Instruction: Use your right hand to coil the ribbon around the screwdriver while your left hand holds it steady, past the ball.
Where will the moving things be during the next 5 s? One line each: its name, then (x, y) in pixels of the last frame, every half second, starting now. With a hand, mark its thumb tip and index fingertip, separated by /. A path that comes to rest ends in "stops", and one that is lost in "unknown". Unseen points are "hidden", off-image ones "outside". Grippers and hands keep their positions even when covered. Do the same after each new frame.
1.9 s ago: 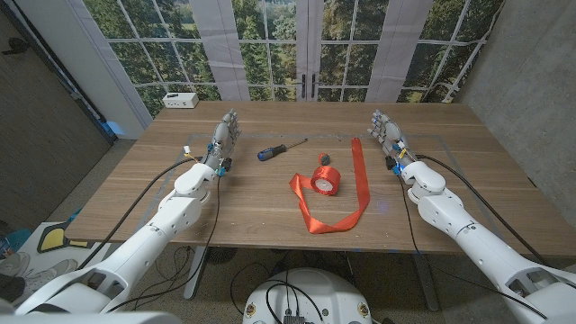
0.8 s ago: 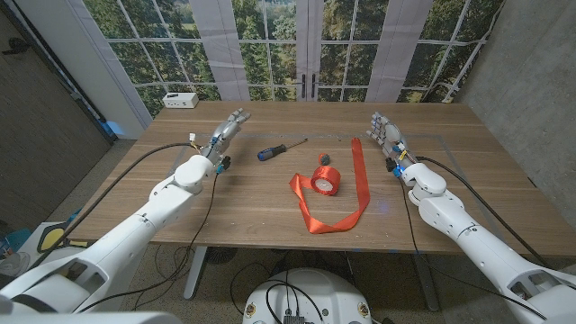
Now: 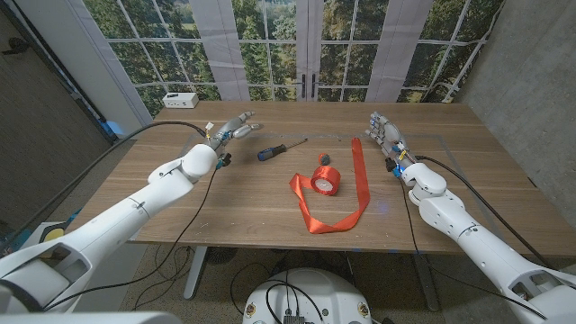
black and blue screwdriver: (277, 150) (277, 150) (277, 150) (277, 150) (277, 150) (277, 150) (277, 149) (278, 147) (278, 143) (283, 129) (284, 120)
left robot hand: (262, 126)/(255, 113) (265, 133)/(258, 118) (269, 140)/(264, 124) (269, 145)/(265, 130) (272, 151)/(267, 136) (272, 156)/(268, 142) (266, 155)/(266, 143) (264, 152)/(265, 141) (267, 149)/(272, 138) (269, 138)/(273, 127) (271, 130)/(272, 120)
right robot hand: (365, 131)/(374, 112) (364, 131)/(373, 112) (365, 131)/(374, 112) (367, 131)/(375, 113) (369, 132)/(378, 113) (371, 133)/(381, 114) (373, 135)/(383, 116) (376, 137)/(387, 118) (379, 137)/(390, 119) (378, 135)/(388, 117) (374, 136)/(380, 118)

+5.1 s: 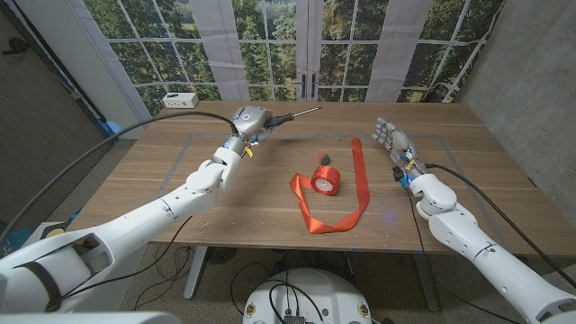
right robot hand: (373, 136)/(379, 118) (371, 138)/(374, 120) (369, 141)/(366, 124) (361, 144)/(356, 129) (348, 145)/(350, 132) (342, 148)/(345, 135) (341, 155)/(344, 137) (333, 163)/(339, 141) (327, 171)/(334, 148) (322, 176)/(327, 155) (319, 181)/(323, 161)

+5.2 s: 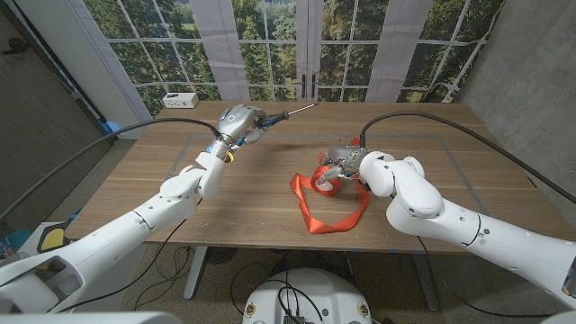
black and blue screwdriver: (280, 117) (280, 117) (280, 118) (280, 118) (281, 117) (282, 117) (283, 117) (285, 117) (286, 118) (290, 119) (293, 121)
red ribbon spool: (326, 181) (327, 181) (327, 180) (330, 180) (333, 171) (335, 156) (336, 143) (332, 130) (322, 118) (311, 107) (301, 95)
left robot hand: (265, 128)/(266, 116) (265, 129)/(266, 116) (265, 129)/(266, 117) (265, 130)/(265, 117) (266, 129)/(267, 117) (268, 127)/(269, 116) (269, 127)/(271, 116) (270, 127)/(272, 116) (272, 128)/(273, 117) (275, 129)/(276, 118) (280, 131)/(281, 119)
right robot hand: (318, 183)/(323, 162) (320, 184)/(325, 162) (323, 185)/(327, 163) (326, 185)/(333, 163) (327, 175)/(338, 154) (328, 160)/(343, 141) (327, 147)/(347, 129) (322, 134)/(344, 117) (312, 121)/(334, 104) (300, 109)/(323, 93) (291, 97)/(314, 80)

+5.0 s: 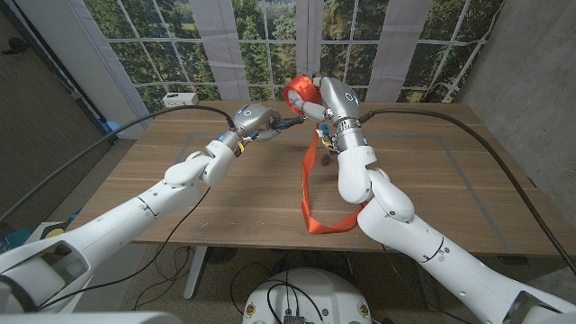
red ribbon spool: (301, 95) (296, 84) (292, 73) (288, 62) (287, 53) (295, 50) (302, 46) (311, 45) (323, 52) (329, 46) (335, 41)
left robot hand: (280, 131)/(281, 119) (280, 132)/(281, 120) (278, 134)/(279, 121) (277, 136)/(278, 123) (275, 138)/(276, 124) (274, 137)/(275, 124) (273, 136)/(274, 124) (272, 136)/(272, 123) stops
right robot hand: (291, 97)/(314, 80) (285, 86)/(309, 70) (281, 75)/(305, 59) (278, 65)/(300, 48) (276, 55)/(299, 38) (285, 52)/(306, 36) (294, 49)/(314, 33) (303, 47)/(323, 33) (314, 53)/(334, 38) (320, 48)/(341, 35) (326, 43)/(348, 31)

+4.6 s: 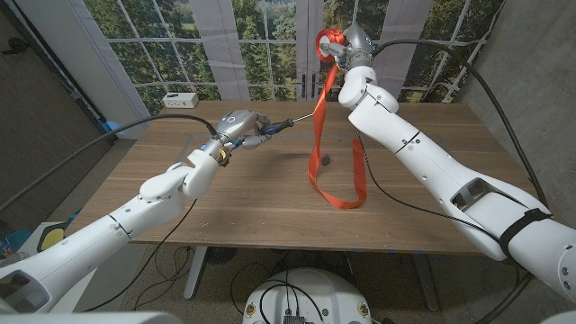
black and blue screwdriver: (284, 125) (284, 122) (285, 120) (287, 118) (288, 117) (287, 118) (284, 116) (283, 112) (283, 109) (288, 110) (294, 113)
red ribbon spool: (330, 44) (336, 40) (339, 37) (332, 36) (314, 38) (298, 39) (305, 42) (321, 47) (331, 52) (332, 52) (319, 44)
left robot hand: (271, 136)/(269, 122) (271, 133)/(270, 120) (271, 130)/(271, 118) (273, 128)/(273, 117) (274, 128)/(274, 116) (273, 129)/(273, 117) (270, 127)/(270, 116) (269, 124)/(268, 112) (270, 121)/(269, 110) (274, 122)/(273, 110) (280, 125)/(279, 112)
right robot hand: (321, 46)/(342, 33) (327, 42)/(349, 30) (329, 39)/(353, 26) (321, 38)/(346, 23) (304, 41)/(328, 24) (288, 43)/(311, 25) (295, 45)/(317, 28) (311, 51)/(333, 34) (322, 55)/(343, 38) (323, 54)/(344, 39) (310, 45)/(331, 31)

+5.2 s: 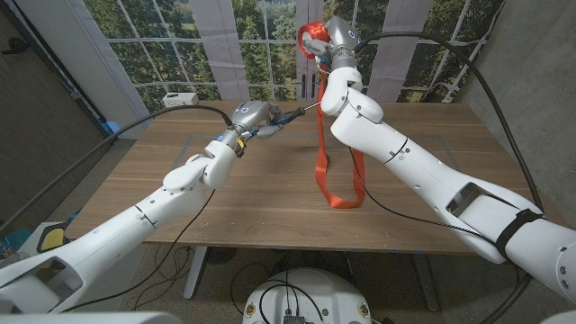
black and blue screwdriver: (296, 114) (293, 112) (293, 105) (295, 100) (298, 95) (301, 94) (303, 96) (304, 98) (304, 101) (305, 104) (306, 107)
red ribbon spool: (314, 40) (319, 34) (327, 39) (339, 62) (351, 90) (361, 114) (362, 120) (359, 114) (358, 101) (356, 89) (351, 78)
left robot hand: (282, 126)/(281, 113) (281, 124)/(280, 112) (281, 117)/(278, 106) (283, 113)/(281, 102) (286, 109)/(284, 97) (288, 108)/(286, 95) (291, 110)/(287, 96) (292, 113)/(289, 98) (292, 116)/(289, 101) (293, 120)/(289, 104) (293, 123)/(290, 107)
right robot hand: (304, 41)/(326, 27) (308, 36)/(331, 21) (315, 40)/(341, 24) (328, 63)/(353, 49) (342, 92)/(366, 80) (353, 116)/(374, 106) (353, 122)/(373, 113) (351, 116)/(370, 107) (351, 103)/(370, 95) (349, 91)/(368, 82) (344, 80)/(363, 71)

